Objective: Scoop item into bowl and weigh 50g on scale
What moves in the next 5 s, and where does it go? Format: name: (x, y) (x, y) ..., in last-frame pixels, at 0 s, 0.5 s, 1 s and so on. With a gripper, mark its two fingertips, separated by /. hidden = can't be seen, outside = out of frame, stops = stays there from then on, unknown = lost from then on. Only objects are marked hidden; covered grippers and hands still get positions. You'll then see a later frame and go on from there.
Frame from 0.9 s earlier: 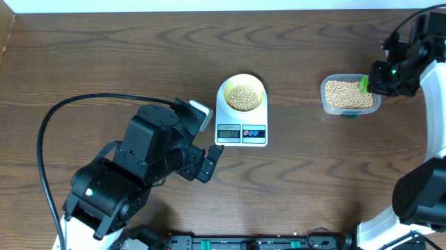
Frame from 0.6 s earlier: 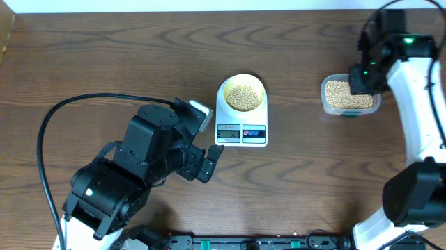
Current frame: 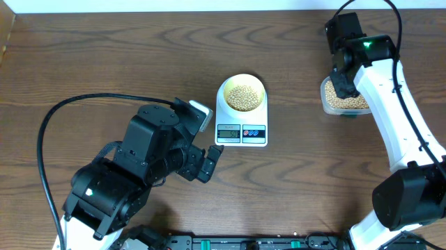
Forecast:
robot's right gripper: (361, 84)/(361, 84) (350, 99)/(350, 99) (348, 102)/(348, 102) (349, 82)/(393, 82) (385, 149)/(440, 156) (345, 138)/(388, 138) (332, 147)/(369, 146) (332, 147)/(369, 147) (332, 147)/(369, 147) (318, 151)/(354, 145) (318, 151)/(354, 145)

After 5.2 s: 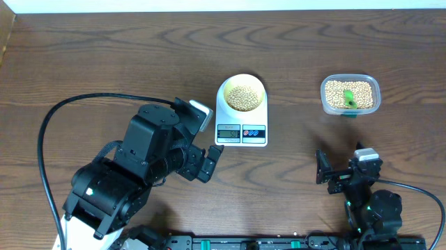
robot's left gripper: (186, 126)/(222, 149) (186, 126)/(222, 149) (186, 126)/(222, 149) (125, 143)/(173, 167) (150, 125)/(189, 143) (158, 133)/(194, 149) (153, 138)/(187, 147) (149, 139)/(184, 145) stops

